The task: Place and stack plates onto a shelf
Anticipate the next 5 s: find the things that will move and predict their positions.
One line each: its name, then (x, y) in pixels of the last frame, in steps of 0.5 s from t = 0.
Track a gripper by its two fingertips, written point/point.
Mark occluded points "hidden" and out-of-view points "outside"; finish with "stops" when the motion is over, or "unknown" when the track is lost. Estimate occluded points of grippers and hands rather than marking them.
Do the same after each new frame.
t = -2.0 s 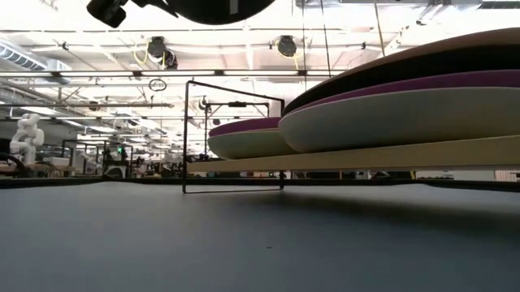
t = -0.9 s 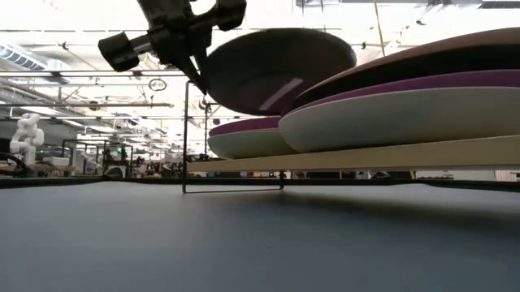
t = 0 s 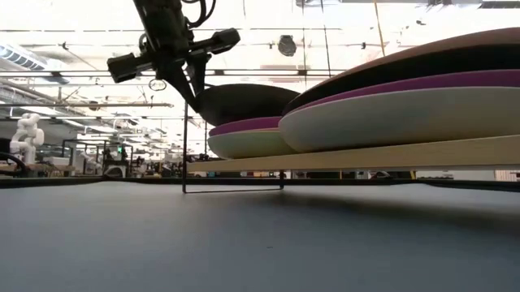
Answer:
black plate: (253, 106) (268, 98) (266, 104) (264, 110) (269, 116) (272, 125) (272, 128) (269, 128) (266, 128) stops
robot's left gripper: (200, 110)/(203, 109) (215, 103)/(218, 101) (217, 116)/(221, 114) (214, 127)/(218, 125) (220, 118)/(238, 107) (215, 108)/(234, 96) (231, 65)/(249, 48) (215, 19)/outside (213, 24)/(228, 4) outside outside
robot's right gripper: outside outside outside outside outside (372, 16)/(372, 16) (365, 112)/(365, 112) (351, 129)/(351, 129) (342, 131)/(342, 131) (343, 107)/(343, 107) (364, 49)/(364, 49)

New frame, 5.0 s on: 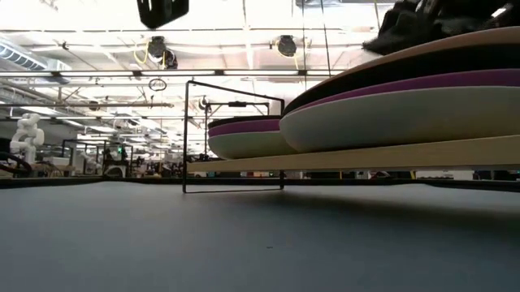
robot's left gripper: outside outside outside (162, 70)/(162, 70) (176, 73)/(176, 73) (198, 10)/(198, 10) (192, 15)/(192, 15) (190, 23)/(190, 23) (178, 56)/(178, 56) (144, 58)/(144, 58) (135, 56)/(135, 56)
robot's right gripper: (364, 49)/(364, 49) outside (381, 8)/(381, 8) (379, 27)/(379, 27) (372, 59)/(372, 59) (377, 49)/(377, 49) (400, 72)/(400, 72) (402, 89)/(402, 89) (403, 91)/(403, 91) (398, 94)/(398, 94) (399, 98)/(399, 98)

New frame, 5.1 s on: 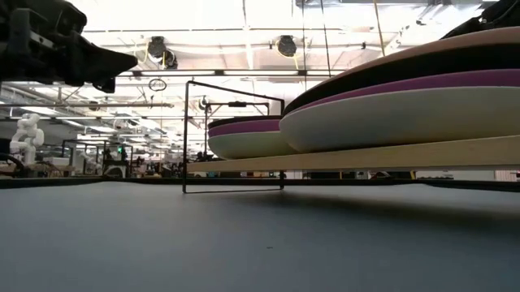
robot's left gripper: (135, 57)/(135, 57) (128, 64)/(128, 64) (121, 66)/(121, 66) (119, 66)/(119, 66) (117, 65)/(117, 65) (117, 65)/(117, 65) (117, 66)/(117, 66) (117, 65)/(117, 65) (118, 61)/(118, 61) stops
robot's right gripper: (400, 101)/(400, 101) (400, 102)/(400, 102) (403, 89)/(403, 89) (409, 77)/(409, 77) (409, 79)/(409, 79) (406, 84)/(406, 84) (403, 63)/(403, 63) (403, 61)/(403, 61) (403, 61)/(403, 61) (403, 61)/(403, 61) (403, 71)/(403, 71)

